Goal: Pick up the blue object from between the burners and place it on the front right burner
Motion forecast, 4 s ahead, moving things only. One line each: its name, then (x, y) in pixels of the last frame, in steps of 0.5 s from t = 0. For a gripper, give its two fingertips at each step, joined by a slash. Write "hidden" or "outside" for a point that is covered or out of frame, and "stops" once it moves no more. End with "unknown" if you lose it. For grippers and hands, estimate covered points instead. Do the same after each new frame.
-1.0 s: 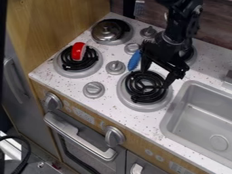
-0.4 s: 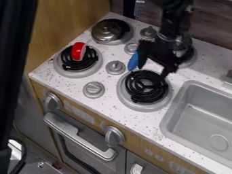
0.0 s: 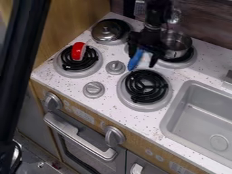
blue-handled fork: (138, 56) (137, 54) (137, 53) (137, 51) (132, 46) (129, 80) (143, 99) (145, 88) (144, 79)
black robot gripper: (131, 58)/(151, 67) (130, 57)/(147, 64) (129, 57)/(144, 62) (129, 56)/(140, 60) (124, 50)/(136, 54) (120, 85)/(133, 91) (133, 105)/(147, 110) (135, 96)/(149, 100) (133, 86)/(150, 90)

